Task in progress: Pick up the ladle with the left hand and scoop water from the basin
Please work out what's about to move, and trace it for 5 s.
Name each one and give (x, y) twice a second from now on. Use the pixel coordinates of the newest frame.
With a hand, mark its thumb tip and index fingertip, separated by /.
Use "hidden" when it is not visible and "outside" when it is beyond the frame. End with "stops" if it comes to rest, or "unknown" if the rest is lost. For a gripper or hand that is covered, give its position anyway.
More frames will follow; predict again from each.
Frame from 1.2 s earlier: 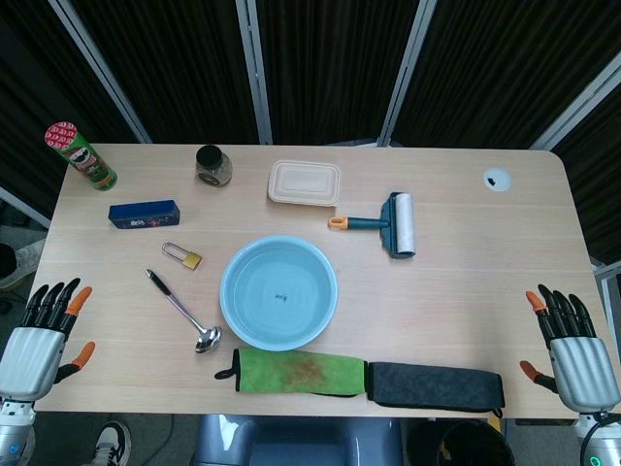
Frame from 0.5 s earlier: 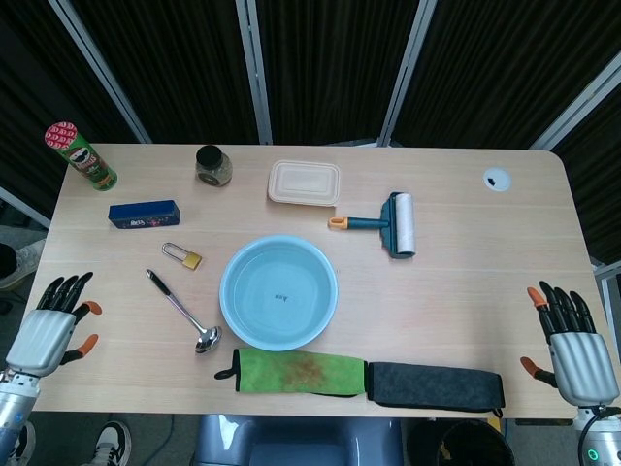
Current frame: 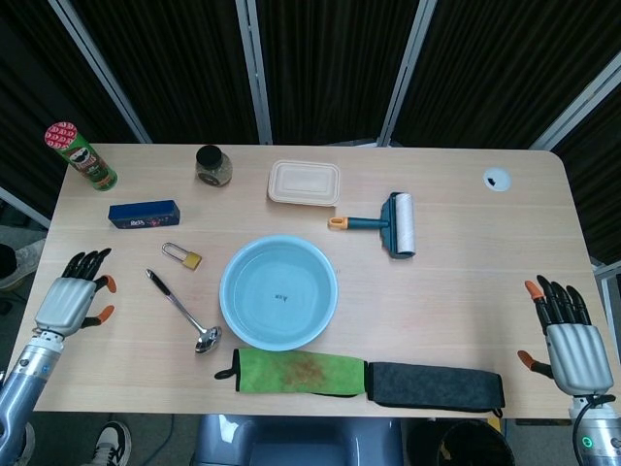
metal ladle with black handle: (185, 314) (185, 314) (185, 314) (185, 314) (188, 314) (184, 312) (181, 320) (183, 337) (190, 340) (208, 315) (229, 302)
left robot hand: (112, 307)/(114, 290) (148, 306)/(151, 291) (162, 308)/(167, 293) (174, 308)/(180, 293) (180, 308)/(183, 297) (176, 309)/(178, 302) (171, 318)/(173, 312) (169, 337)/(171, 330) (173, 341)/(175, 334) (190, 315)/(192, 309) (212, 303)/(214, 298)
right robot hand: (520, 352)/(527, 282) (522, 351)/(528, 282) (525, 350)/(532, 281) (531, 348)/(541, 277) (536, 345)/(548, 274) (533, 344)/(545, 274) (531, 344)/(542, 274) (528, 346)/(538, 276) (529, 347)/(540, 277) (534, 344)/(548, 272) (536, 343)/(552, 271)

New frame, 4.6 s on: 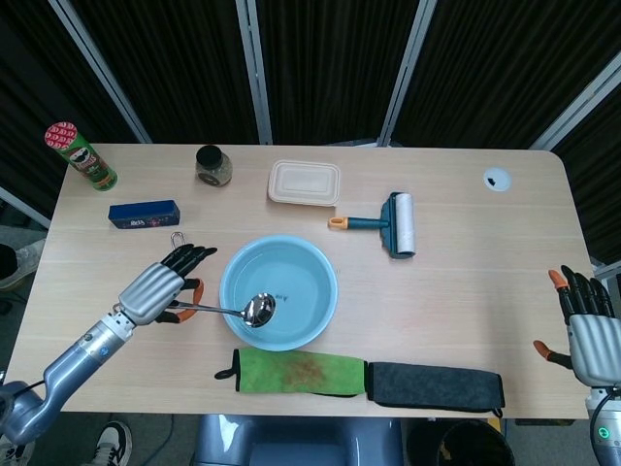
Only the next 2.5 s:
metal ladle with black handle: (212, 309) (233, 301) (251, 297) (256, 299) (249, 299) (236, 301)
left robot hand: (194, 309)/(196, 303) (216, 301)/(218, 296) (234, 299)/(236, 293) (239, 302)/(242, 296) (234, 303)/(237, 297) (220, 304)/(222, 298)

